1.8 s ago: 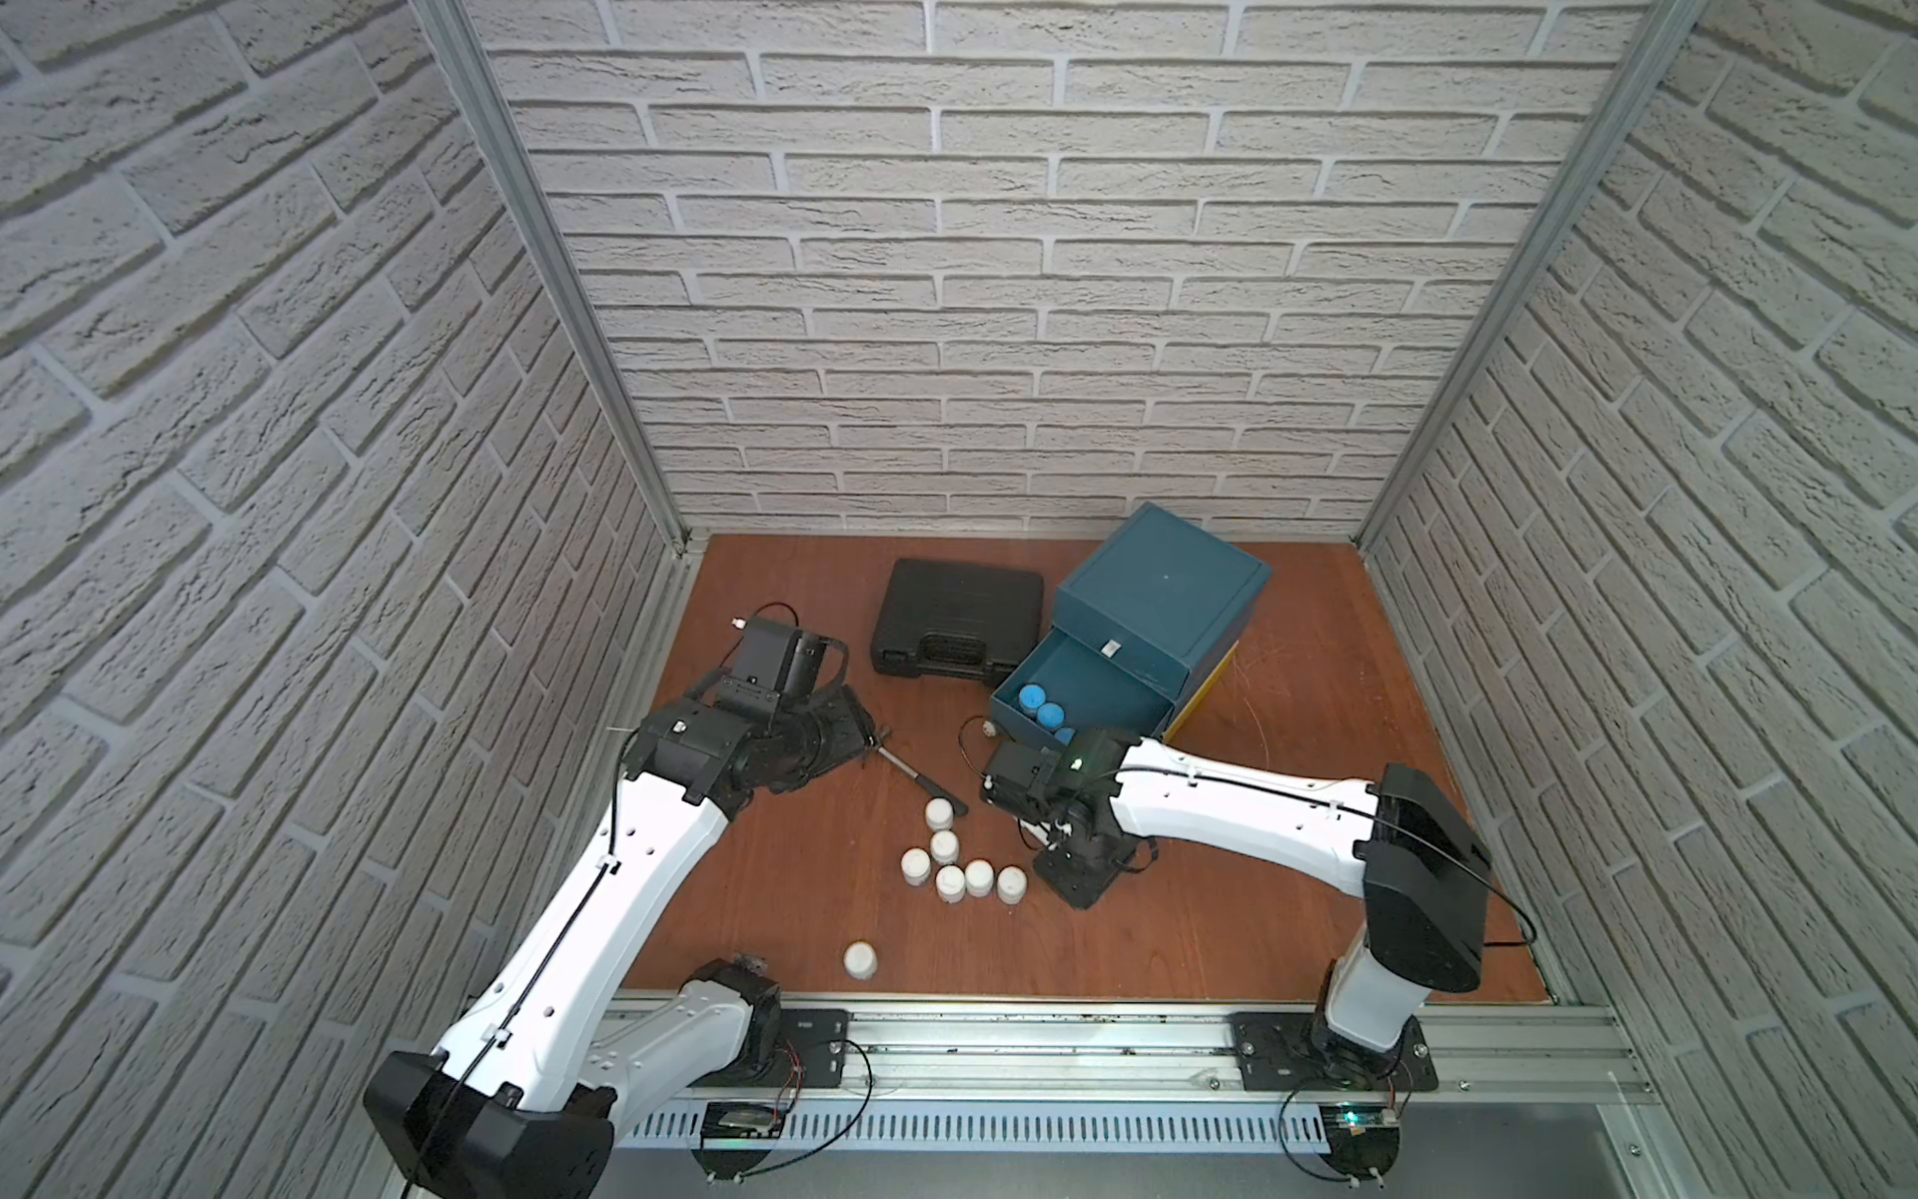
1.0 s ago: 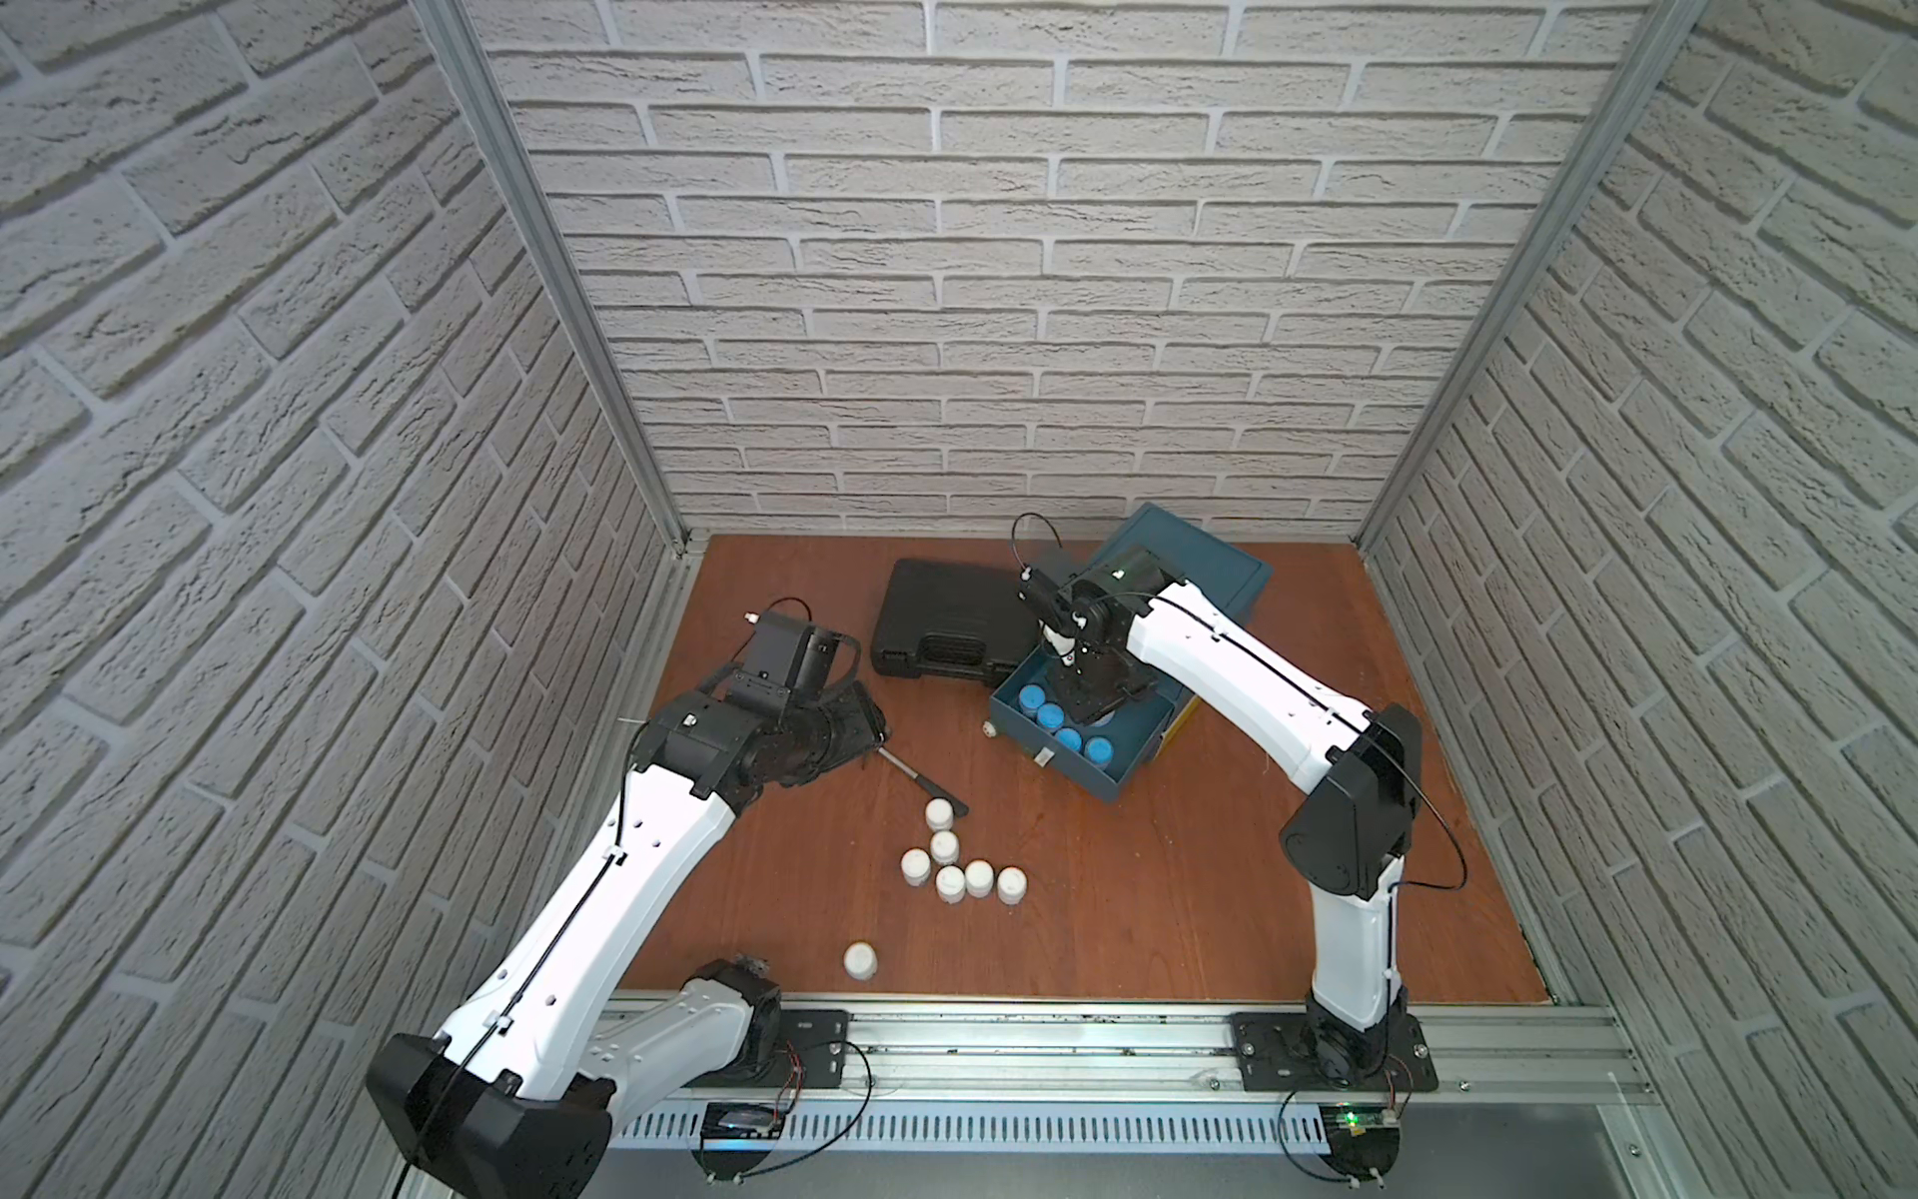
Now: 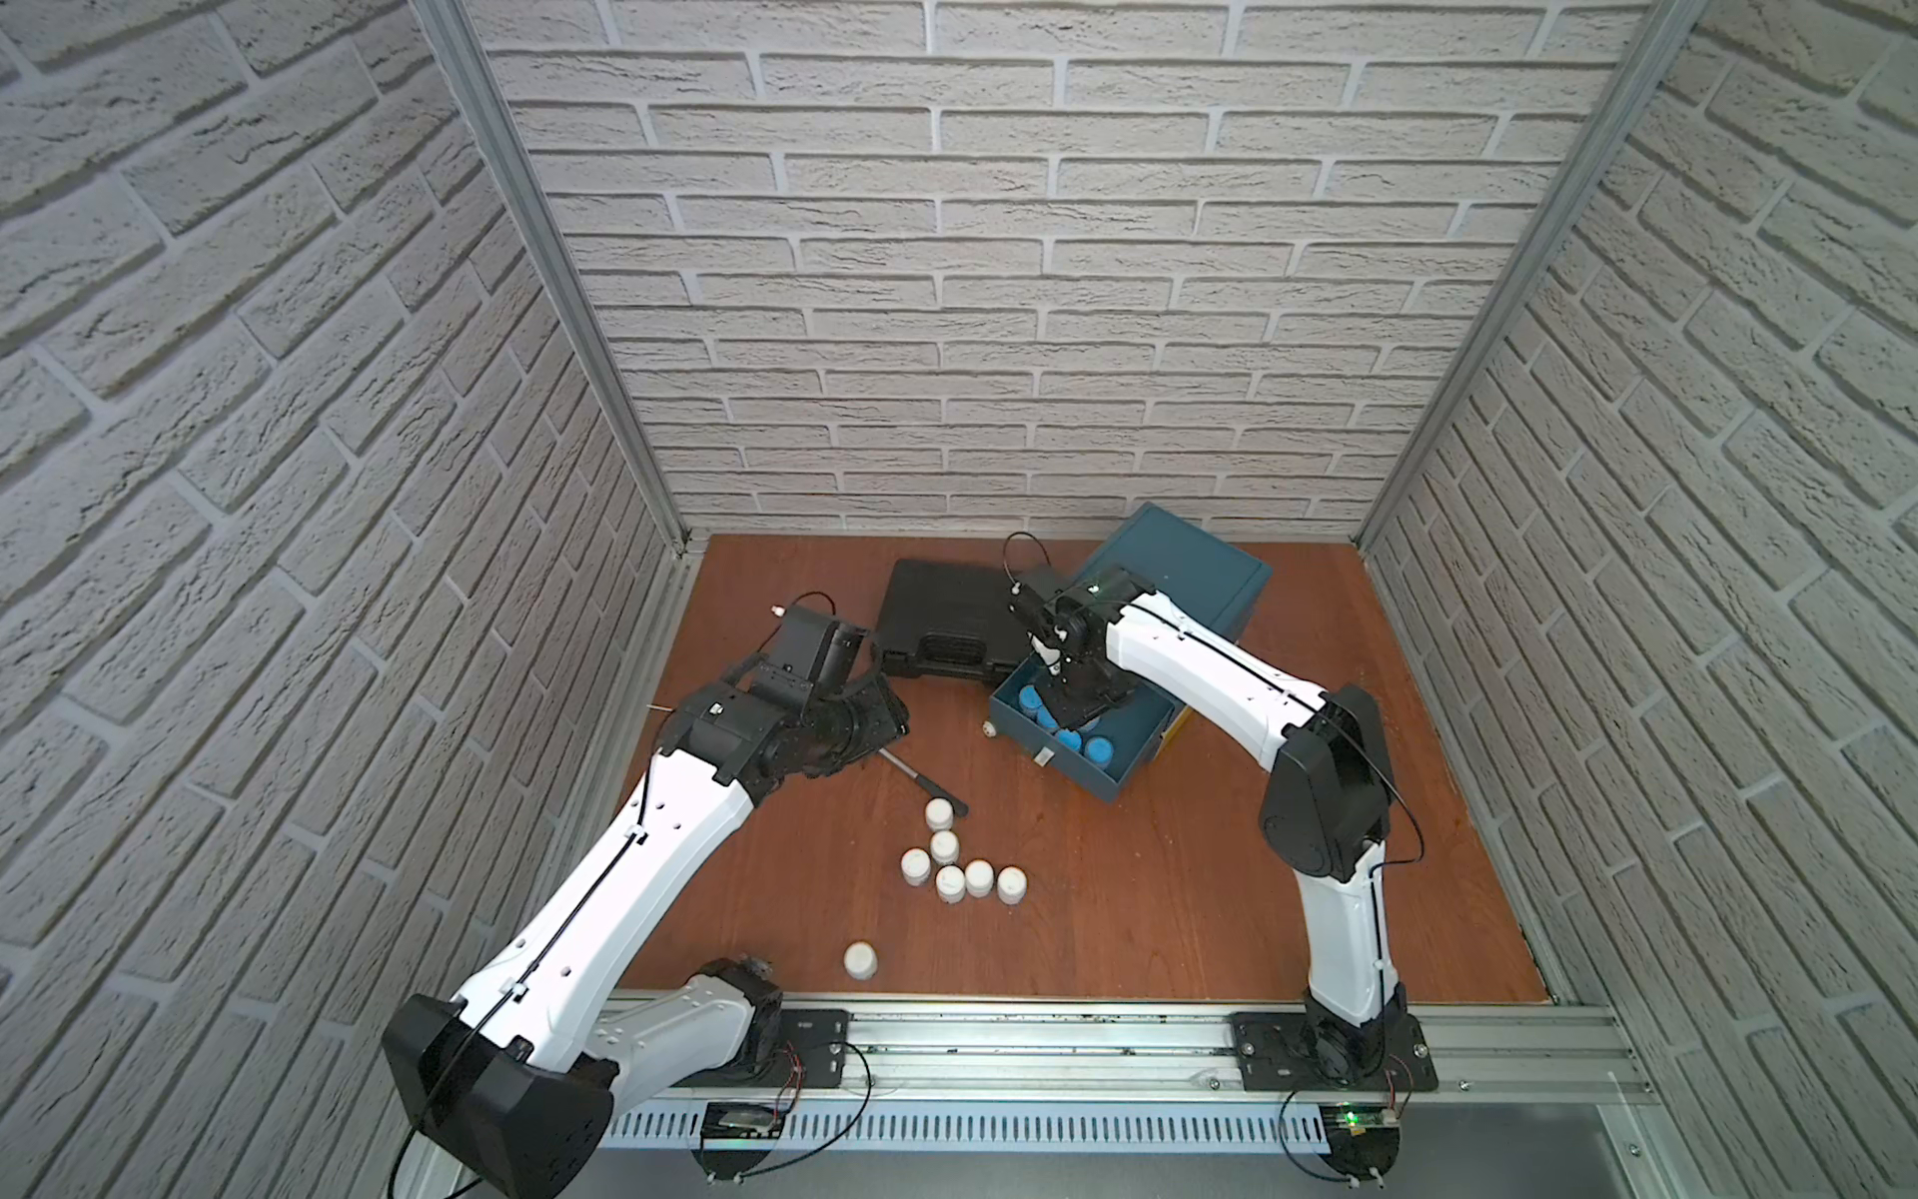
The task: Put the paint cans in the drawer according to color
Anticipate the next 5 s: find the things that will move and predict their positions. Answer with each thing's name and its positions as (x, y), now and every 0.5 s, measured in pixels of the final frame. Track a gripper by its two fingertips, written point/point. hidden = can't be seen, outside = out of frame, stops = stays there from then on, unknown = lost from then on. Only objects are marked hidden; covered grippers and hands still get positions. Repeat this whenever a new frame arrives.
blue paint can: hidden hidden (1082, 719) (1083, 719) (1084, 719) (1085, 719) (1085, 707) (1106, 683) hidden hidden hidden
teal drawer: (1079, 716) (1079, 716) (1079, 716) (1080, 716) (1081, 716) (1082, 716) (1082, 707) (1103, 692) (1115, 689) stops
left gripper: (905, 707)/(893, 737) (948, 724)/(936, 751) (990, 740)/(978, 765) (1021, 747)/(1009, 769) (1041, 749)/(1029, 766) (1052, 749)/(1040, 764) (1046, 734)/(1034, 752) (1073, 704)/(1061, 722) (1094, 683)/(1082, 701) (1100, 677)/(1088, 695) (1076, 680)/(1064, 701)
right gripper: (1070, 725)/(1100, 713) (1085, 692)/(1112, 691) (1100, 658)/(1125, 668) (1110, 645)/(1134, 657) (1114, 647)/(1138, 659) (1115, 647)/(1139, 659) (1124, 650)/(1148, 662) (1130, 653)/(1154, 665) (1136, 656)/(1160, 668) stops

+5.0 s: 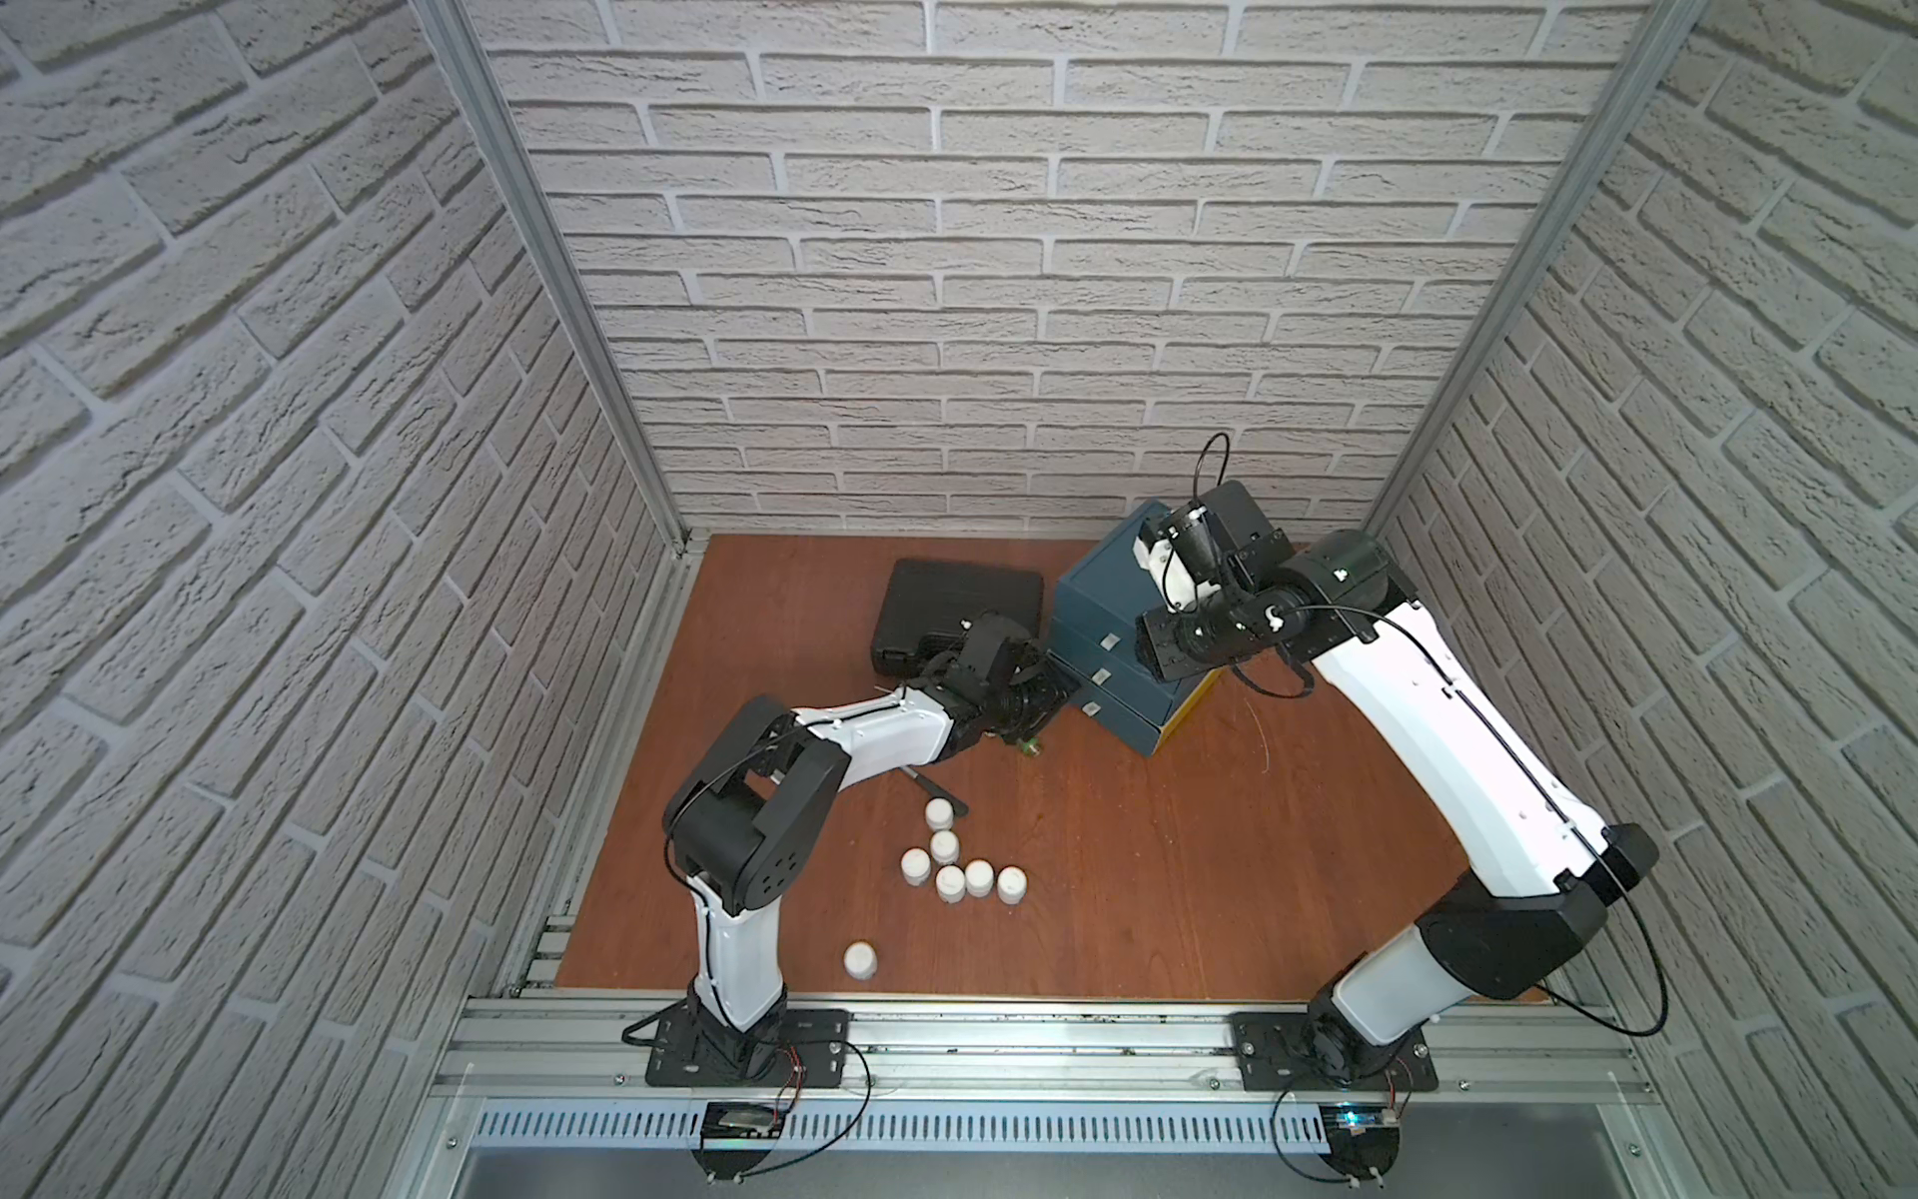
teal drawer: (1106, 710) (1106, 710) (1106, 710) (1106, 710) (1099, 715) (1087, 731) (1079, 743) stops
left gripper: (1076, 680)/(1064, 701) (1067, 707)/(1055, 728) (1088, 701)/(1079, 719) (1090, 701)/(1084, 714) (1074, 721)/(1068, 733) (1050, 752)/(1044, 764) (1031, 782)/(1025, 794) (1027, 780)/(1020, 794) (1018, 753)/(1006, 775) (976, 732)/(962, 759) (837, 737)/(827, 764)
right gripper: (1148, 662)/(1169, 674) (1148, 665)/(1169, 677) (1151, 668)/(1172, 680) (1153, 671)/(1174, 683) (1151, 671)/(1172, 683) (1147, 671)/(1168, 684) (1145, 671)/(1166, 686) (1142, 671)/(1166, 686) (1135, 679)/(1159, 694) (1091, 737)/(1116, 752) (1016, 870)/(1045, 885)

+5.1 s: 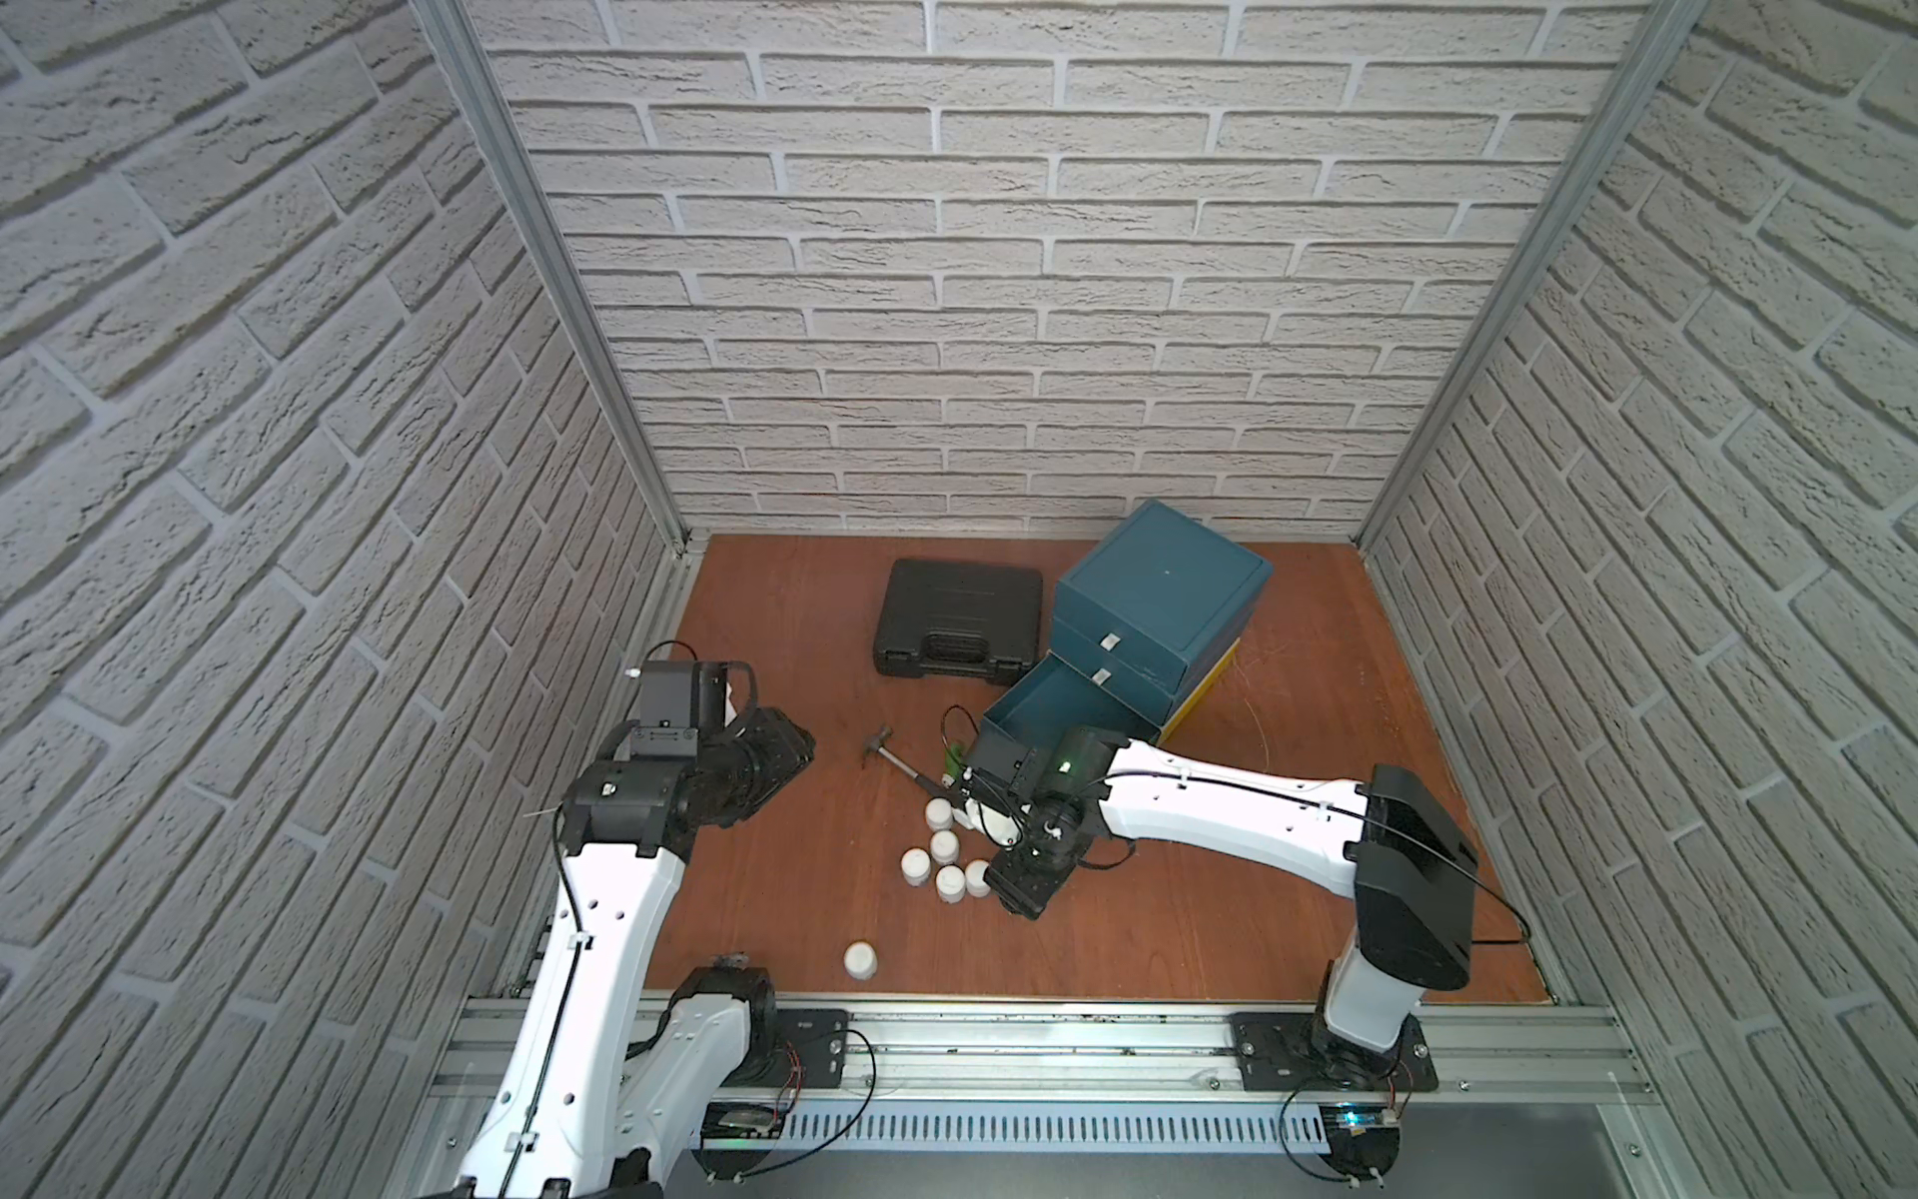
left gripper: (809, 737)/(800, 764) (810, 736)/(801, 777) (823, 737)/(809, 795) (819, 737)/(807, 797) (812, 745)/(803, 805) (805, 754)/(798, 814) stops
right gripper: (1001, 896)/(1031, 911) (995, 892)/(1025, 905) (995, 863)/(1025, 869) (1013, 741)/(1040, 734) (1011, 721)/(1038, 713) (1005, 727)/(1032, 721) (993, 772)/(1021, 771) (979, 826)/(1008, 832) (973, 861)/(1002, 872) (996, 821)/(1024, 826) (1019, 781)/(1046, 780)

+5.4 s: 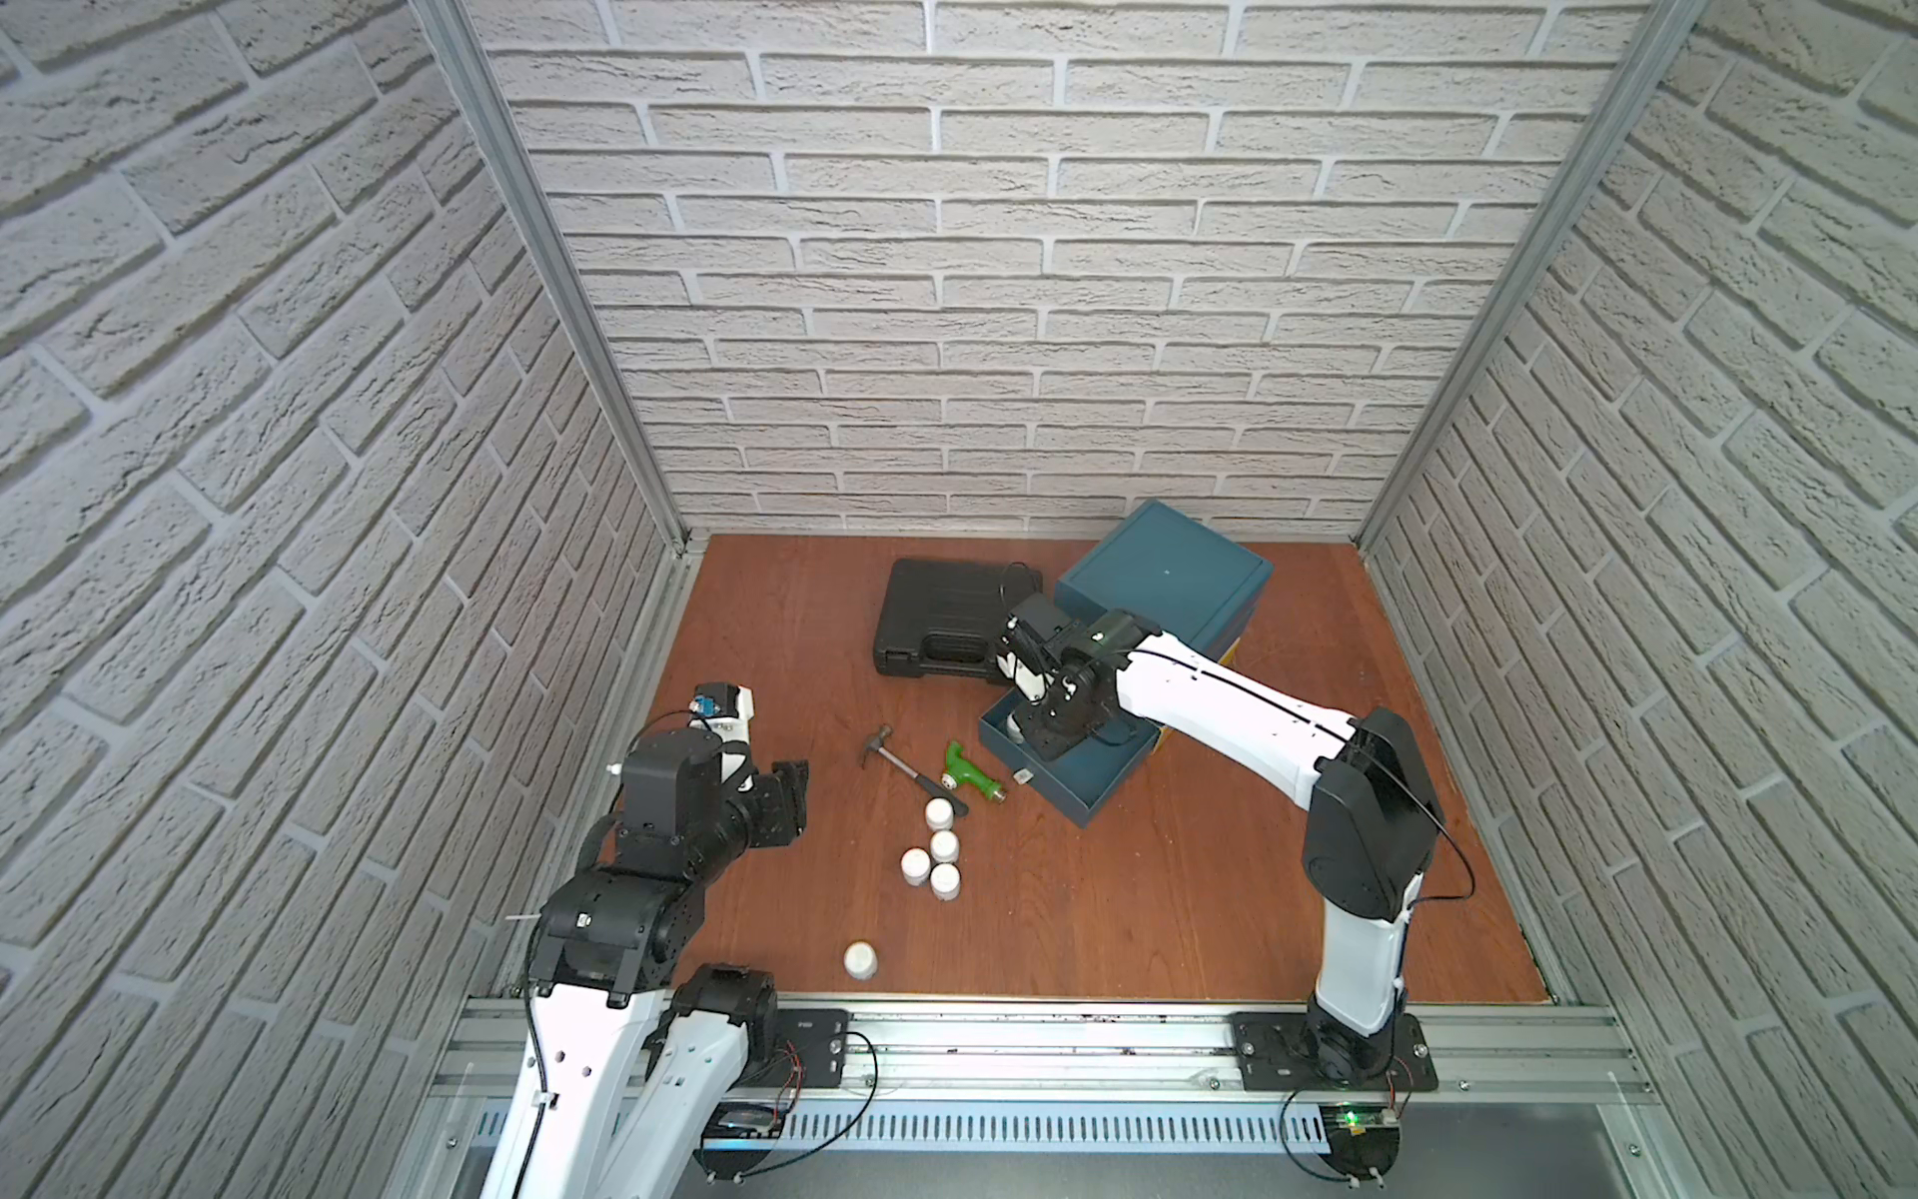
right gripper: (1037, 749)/(1064, 743) (1028, 748)/(1055, 742) (1016, 746)/(1043, 740) (1013, 728)/(1043, 728) (973, 823)/(1005, 832) (939, 899)/(971, 914) (927, 897)/(957, 909) (926, 878)/(955, 890) (981, 810)/(1008, 815) (1043, 758)/(1070, 749) (1030, 756)/(1057, 748)

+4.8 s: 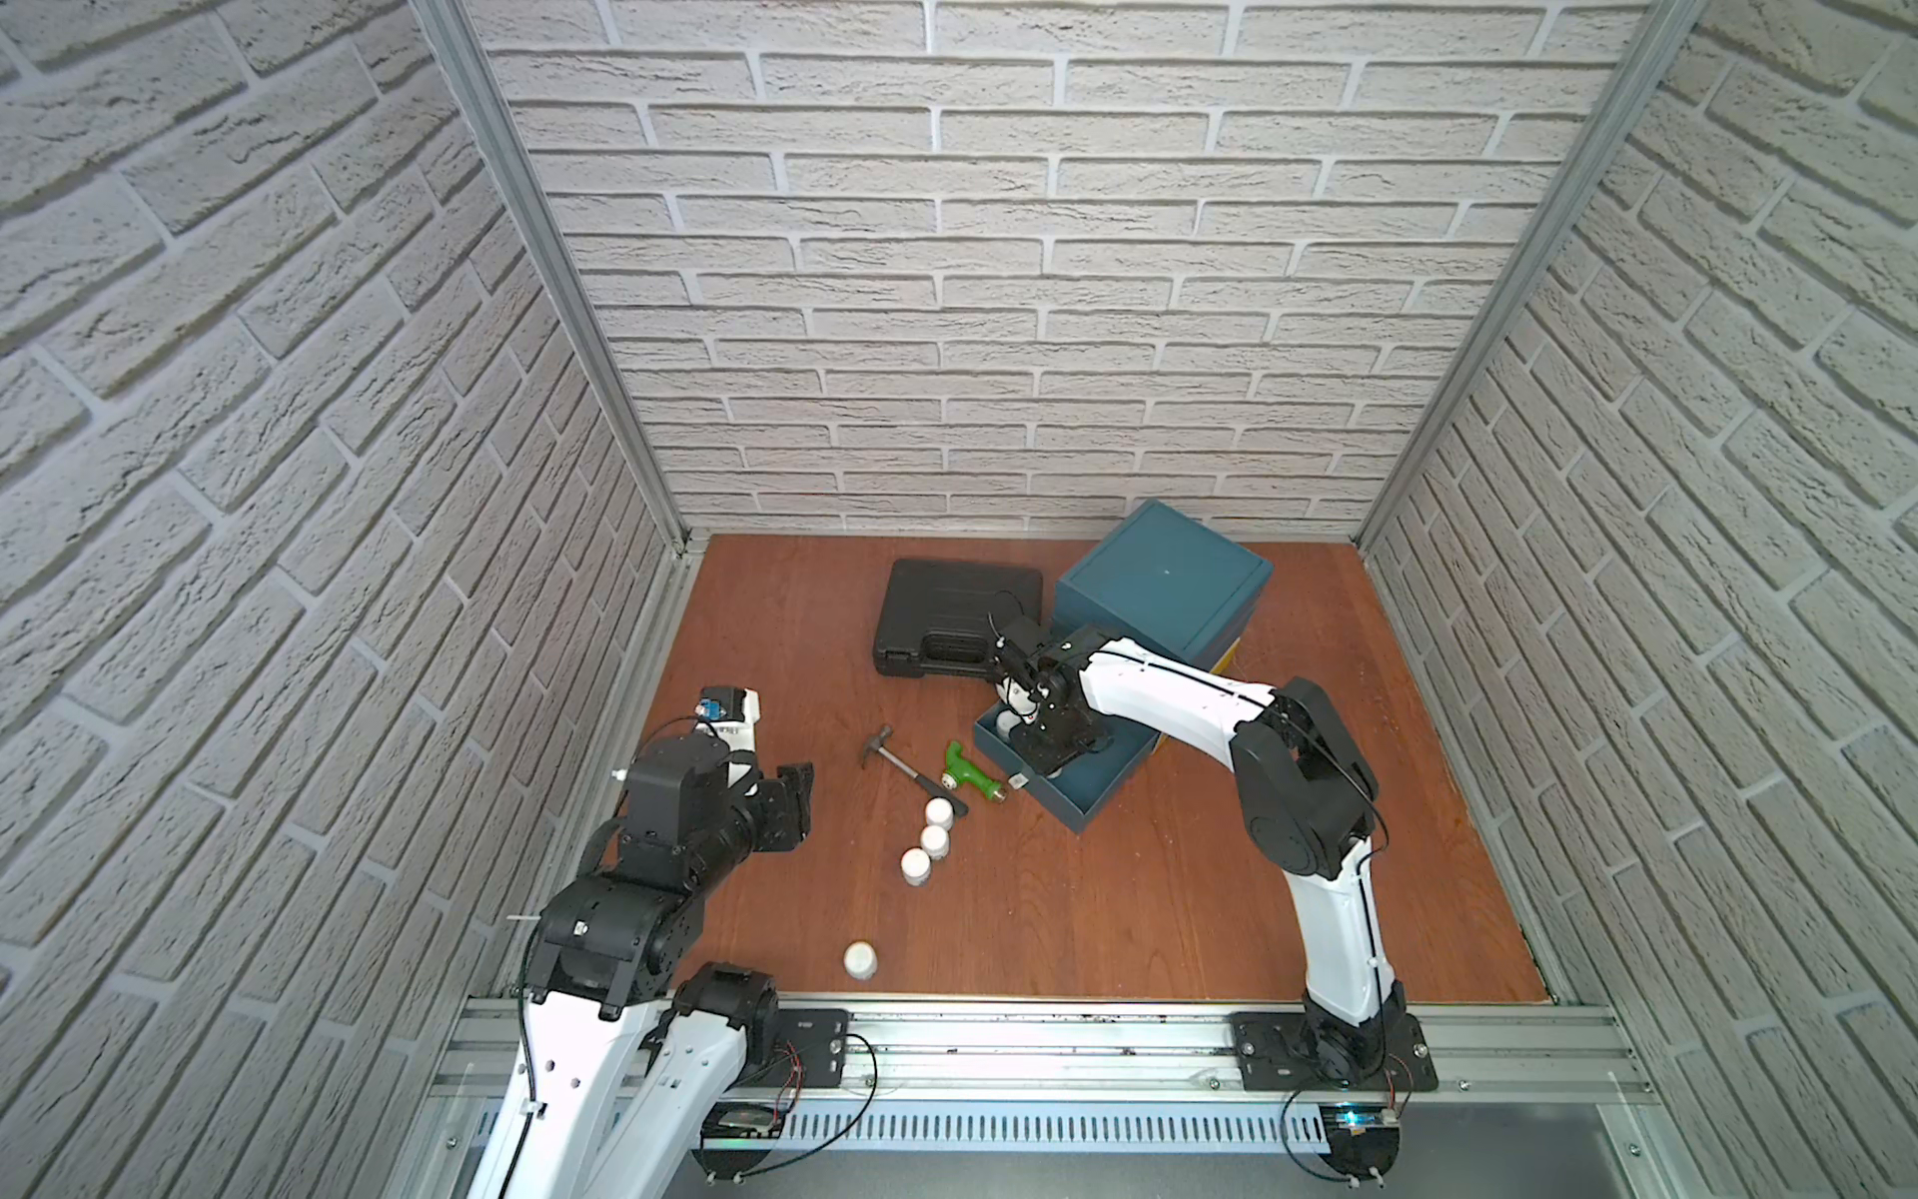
right gripper: (1031, 764)/(1058, 755) (1028, 744)/(1056, 737) (1019, 722)/(1049, 719) (932, 802)/(964, 792) (918, 824)/(949, 812) (920, 824)/(950, 812) (920, 820)/(950, 808) (931, 793)/(959, 781) (964, 772)/(991, 760) (1008, 764)/(1035, 752) (1041, 759)/(1069, 747)

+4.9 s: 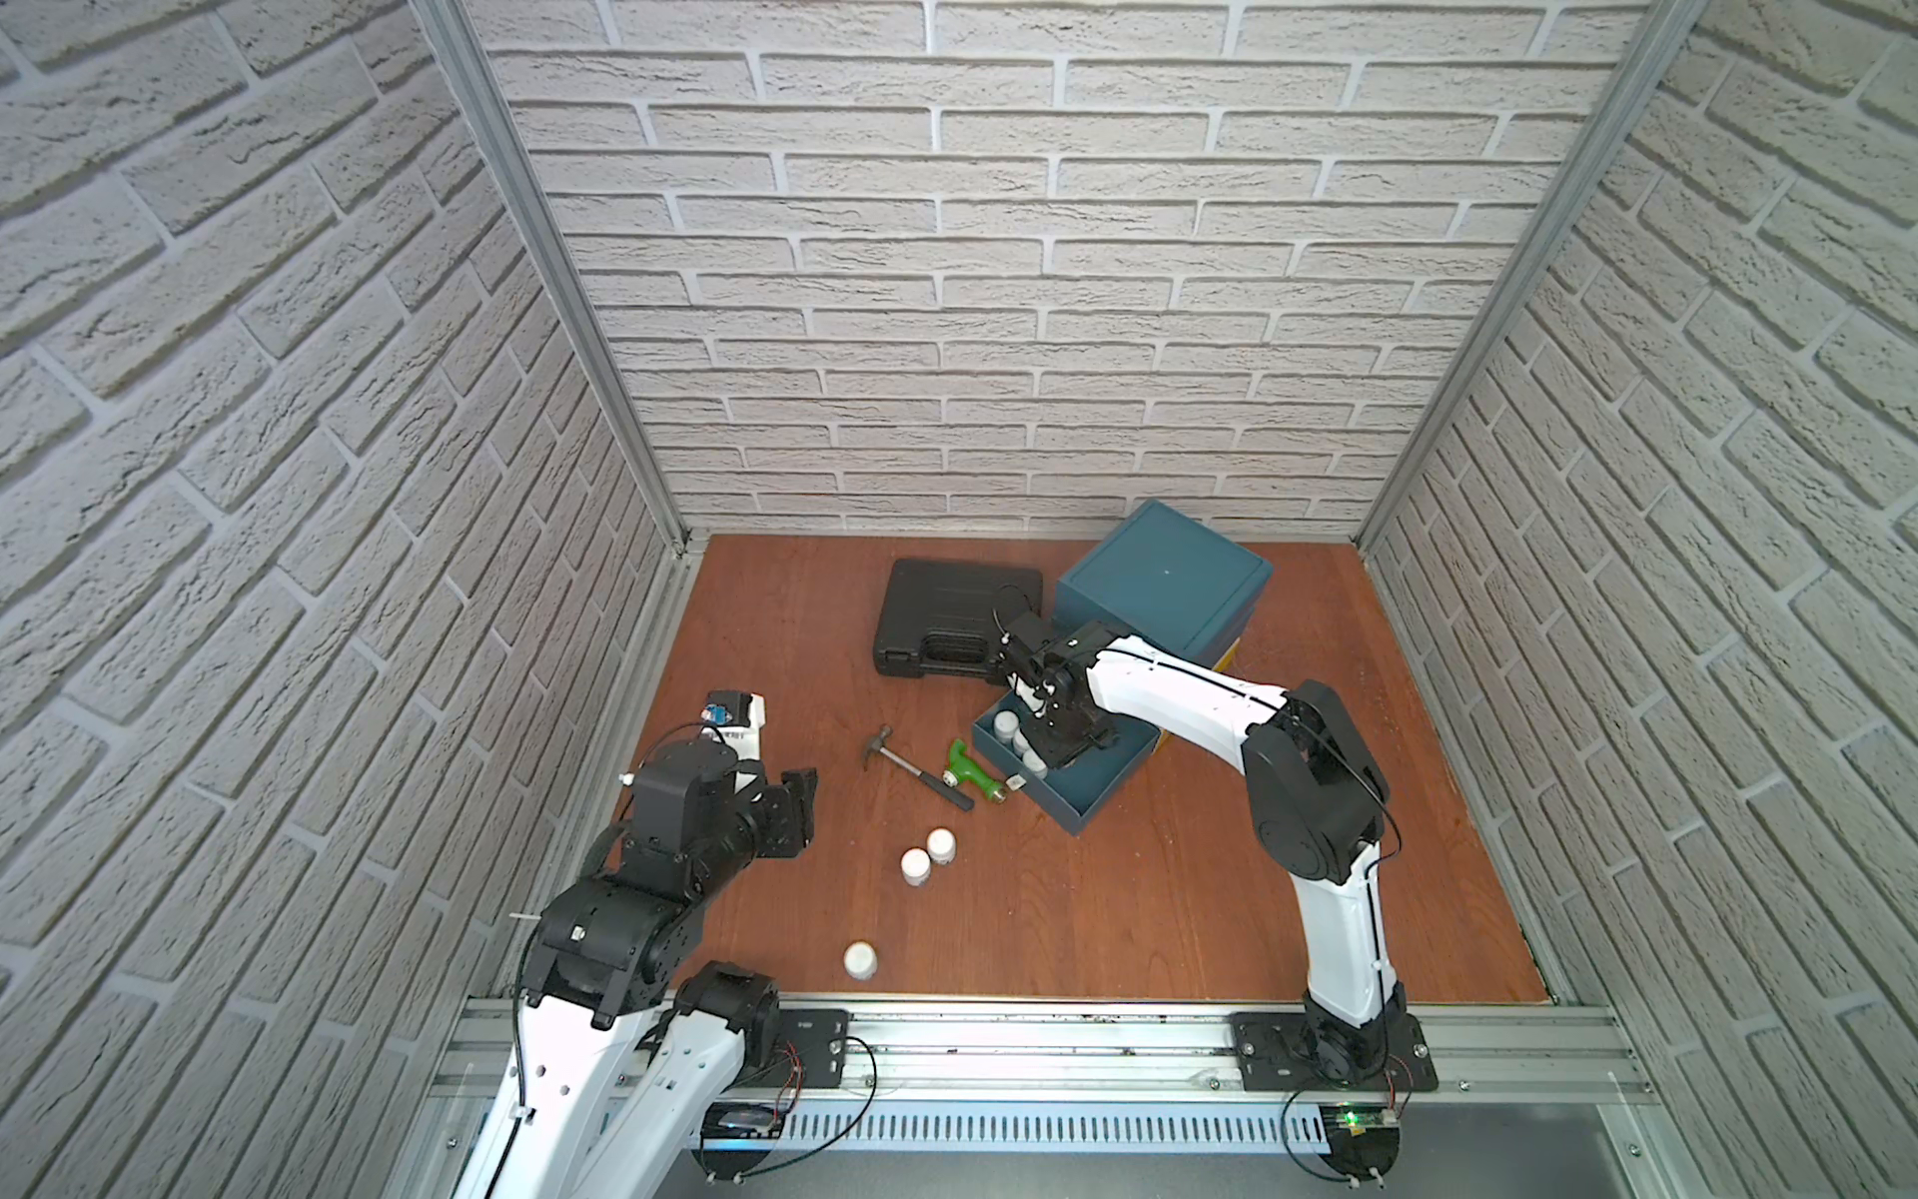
white paint can: (941, 845) (941, 845) (941, 845) (941, 845) hidden hidden hidden hidden hidden hidden (1061, 779)
right gripper: (1043, 758)/(1070, 746) (1033, 761)/(1062, 751) (1022, 760)/(1054, 751) (987, 800)/(1020, 800) (937, 861)/(967, 872) (926, 854)/(953, 863) (967, 811)/(994, 813) (1039, 764)/(1066, 754) (1052, 774)/(1080, 763) (1045, 769)/(1076, 759) (1040, 764)/(1073, 755)

